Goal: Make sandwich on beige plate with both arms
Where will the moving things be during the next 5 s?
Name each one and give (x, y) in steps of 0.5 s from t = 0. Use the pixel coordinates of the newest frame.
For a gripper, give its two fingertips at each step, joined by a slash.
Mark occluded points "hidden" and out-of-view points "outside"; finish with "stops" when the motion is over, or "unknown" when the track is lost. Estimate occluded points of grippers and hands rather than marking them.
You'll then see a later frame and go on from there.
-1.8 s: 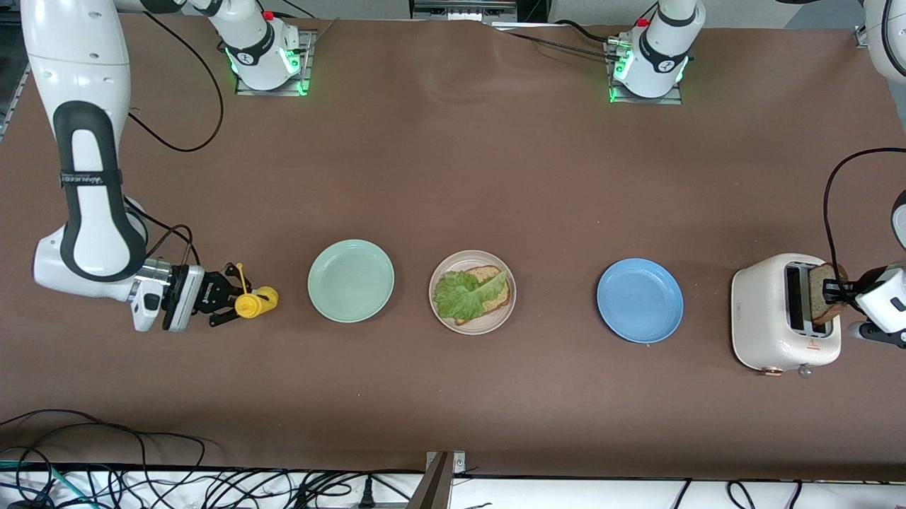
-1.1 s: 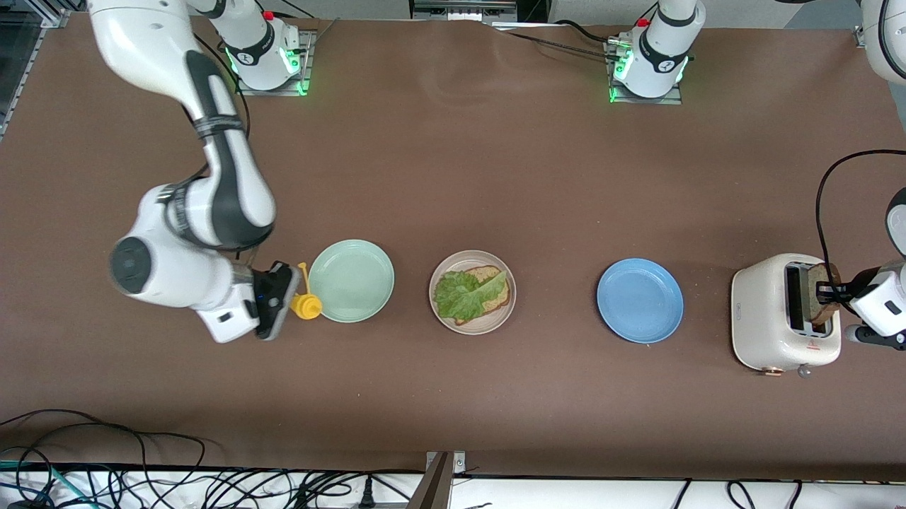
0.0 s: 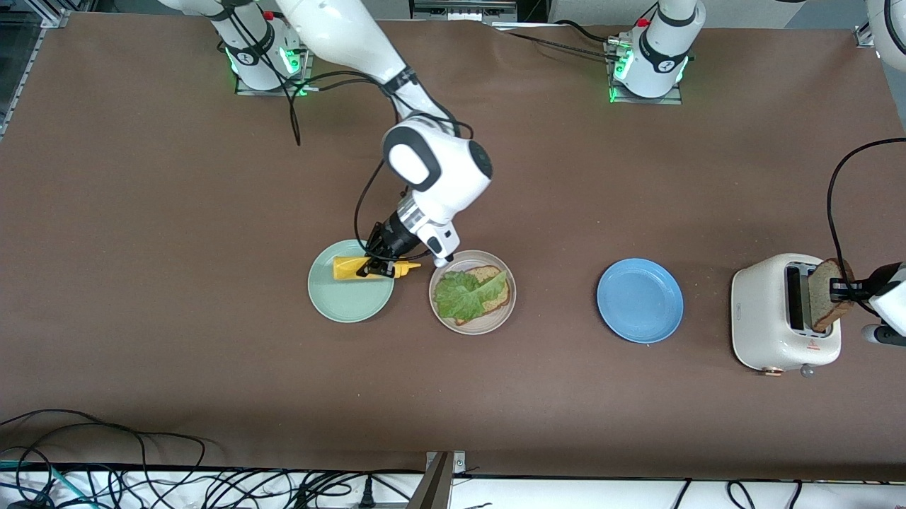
yellow mustard bottle: (367, 267) (374, 268) (376, 269) (355, 281) (299, 283) (266, 297) (237, 296) (227, 289) (229, 284) stops
toast slice: (828, 294) (832, 293) (832, 293) (826, 290) (761, 289) (688, 279) (628, 268) (575, 272) (521, 285) (480, 292) (468, 295)
robot's left gripper: (833, 296)/(838, 297) (846, 295)/(852, 295) (846, 294)/(852, 295) (844, 291)/(850, 292) (770, 290)/(775, 290) (706, 282)/(709, 282) (645, 269)/(648, 268) (592, 276)/(595, 275) (533, 289)/(535, 287) (493, 297)/(495, 295) (478, 301)/(480, 299)
robot's right gripper: (358, 276)/(358, 272) (365, 276)/(365, 273) (368, 275)/(368, 272) (347, 286)/(349, 282) (295, 293)/(298, 289) (249, 292)/(252, 288) (233, 294)/(236, 290) (235, 290)/(237, 286) (240, 289)/(242, 285) stops

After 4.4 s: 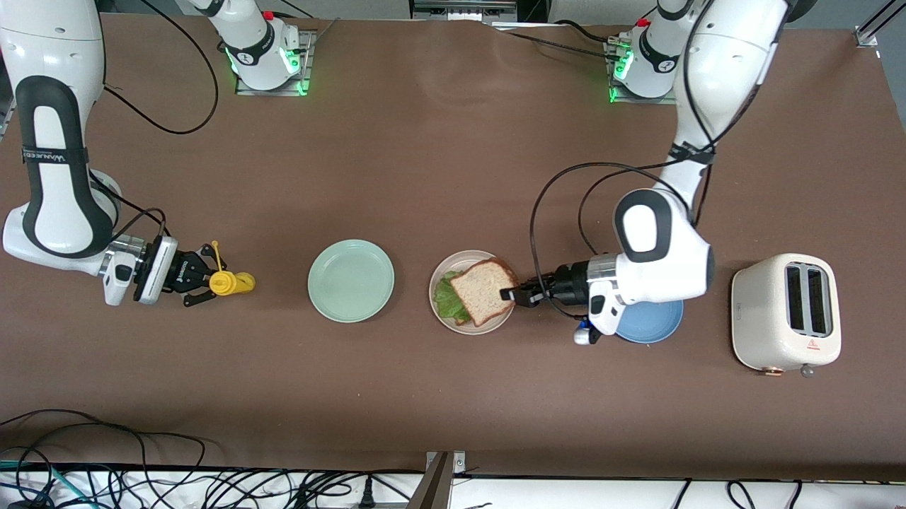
yellow mustard bottle: (231, 283) (234, 282) (246, 279) (262, 275) (268, 273) (272, 270) stops
toast slice: (483, 291) (471, 294) (463, 294) (464, 293) (470, 293) stops
robot's left gripper: (500, 294)/(502, 292) (478, 301)/(480, 299) (477, 294)/(479, 292) (479, 294)/(486, 290) (492, 306)/(510, 292) (503, 312)/(522, 299) (532, 304)/(555, 295) (578, 282)/(606, 278) (627, 266)/(663, 263) (671, 243)/(715, 242) (697, 231)/(745, 229)
robot's right gripper: (241, 288)/(242, 284) (242, 287)/(243, 283) (257, 291)/(258, 286) (271, 281)/(272, 277) (282, 279)/(282, 275) (278, 290)/(282, 265) (257, 293)/(263, 255) (226, 287)/(232, 248) (200, 280)/(210, 240) (171, 269)/(189, 233) (136, 247)/(168, 219)

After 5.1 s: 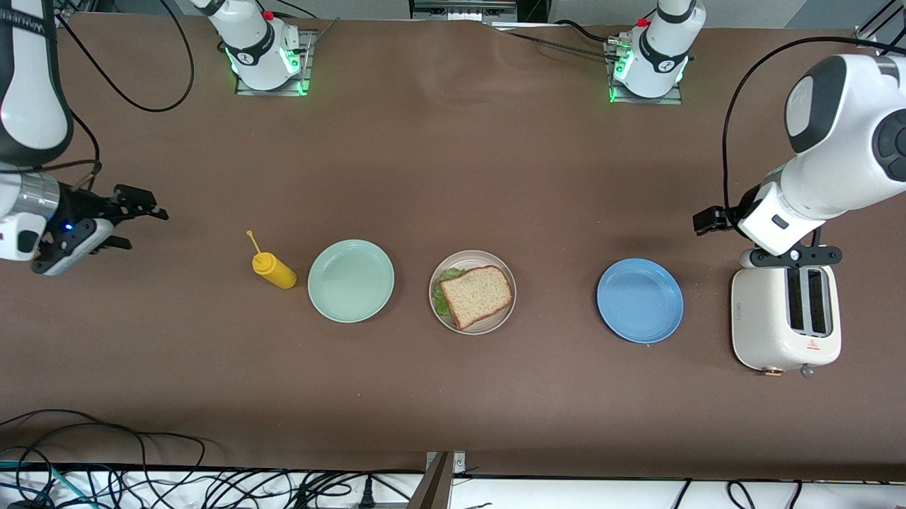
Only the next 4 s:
robot's left gripper: (699, 229)/(748, 228) (714, 216)/(766, 214) (725, 201)/(780, 199) (732, 185)/(789, 184) (734, 179)/(791, 178) (733, 178)/(790, 178) (735, 175)/(793, 175) (736, 173)/(795, 173) (745, 174)/(802, 173)
robot's right gripper: (129, 243)/(163, 217) (75, 200)/(125, 189) (71, 193)/(123, 192) (79, 195)/(130, 195) (96, 194)/(148, 192) (95, 192)/(147, 194) stops

